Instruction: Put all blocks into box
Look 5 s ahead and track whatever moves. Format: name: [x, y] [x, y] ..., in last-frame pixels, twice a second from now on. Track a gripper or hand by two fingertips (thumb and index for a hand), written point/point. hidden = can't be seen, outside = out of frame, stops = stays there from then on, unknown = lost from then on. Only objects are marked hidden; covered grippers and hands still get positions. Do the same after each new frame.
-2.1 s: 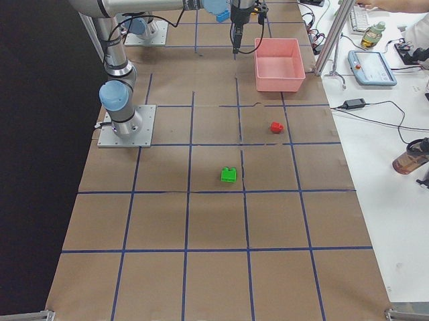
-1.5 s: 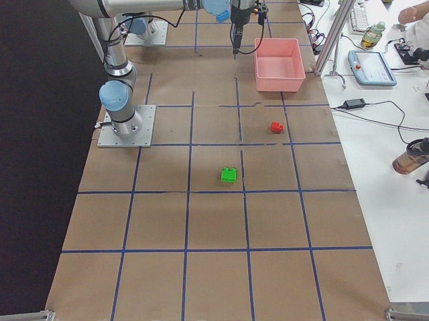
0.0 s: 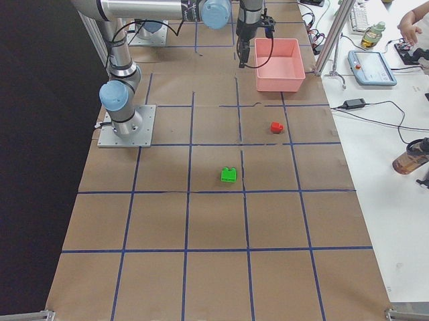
green block: [229, 175] [229, 175] [229, 175] [229, 175] [229, 175] [229, 175] [229, 175] [232, 173] [254, 148] [275, 122] [276, 93]
blue block: hidden hidden hidden [231, 13] [249, 17] [266, 24] [269, 42] [272, 57] hidden hidden hidden
robot's left gripper: [224, 1]/[228, 7] [223, 10]/[227, 16] [223, 15]/[225, 19] [229, 14]/[230, 17] [253, 15]/[252, 18] [271, 27]/[269, 31] [276, 39]/[274, 43] [274, 22]/[270, 31] [262, 1]/[261, 10] outside/[250, 3] outside/[245, 2]
robot's right gripper: [241, 54]/[242, 68] [243, 88]/[243, 105] [242, 133]/[238, 151] [243, 155]/[239, 173] [236, 162]/[233, 179] [231, 164]/[229, 182] [229, 170]/[227, 185] [232, 171]/[230, 183] [251, 159]/[251, 171] [275, 115]/[276, 126] [279, 74]/[279, 84]

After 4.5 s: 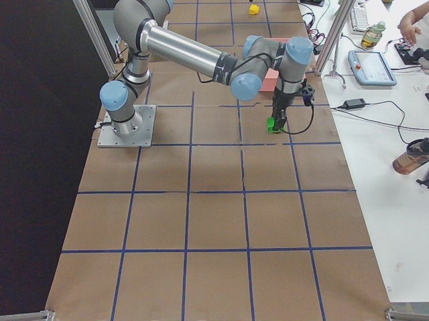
green block: [275, 124] [276, 96] [277, 67] [275, 68] [273, 72] [272, 76] hidden hidden hidden hidden hidden
yellow block: [254, 9] hidden hidden hidden hidden hidden hidden hidden [255, 7] [260, 4] [269, 11]
robot's left gripper: outside/[251, 3] outside/[245, 2] [257, 0]/[246, 4] [260, 5]/[248, 6] [260, 8]/[248, 9] [259, 10]/[247, 11] [258, 12]/[247, 13] [257, 12]/[249, 13] [258, 10]/[250, 11] [264, 9]/[255, 10] [272, 15]/[263, 16]
robot's right gripper: [274, 118]/[276, 129] [279, 76]/[280, 86] [276, 61]/[276, 69] [272, 64]/[272, 72] [273, 61]/[273, 70] [274, 55]/[274, 67] [279, 72]/[280, 85] [282, 102]/[284, 116] [282, 117]/[282, 131] [280, 123]/[280, 132] [283, 123]/[283, 128]

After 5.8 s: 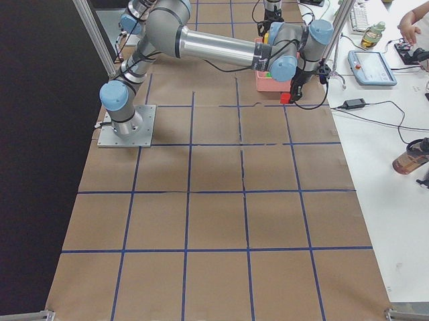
red block: [286, 98] [285, 89] [280, 74] [276, 60] [277, 64] stops
yellow block: [268, 37] [265, 54] [263, 63] [262, 66] stops
human hand: [421, 32]/[414, 44] [421, 32]/[414, 44] [421, 32]/[414, 44] [419, 32]/[413, 43] [413, 32]/[409, 40] [407, 32]/[405, 37] [406, 30]/[404, 34] [405, 29]/[402, 32] stops
robot's left gripper: [274, 41]/[264, 42] [276, 37]/[261, 40] [269, 18]/[256, 22] outside/[251, 4] outside outside stops
robot's right gripper: [290, 97]/[291, 102] [289, 82]/[289, 88] [285, 66]/[285, 71] [280, 59]/[279, 63] [278, 59]/[277, 66] [281, 54]/[279, 65] [283, 57]/[282, 69] [270, 55]/[270, 68] [248, 47]/[247, 60] [243, 43]/[241, 55] [242, 43]/[240, 56]

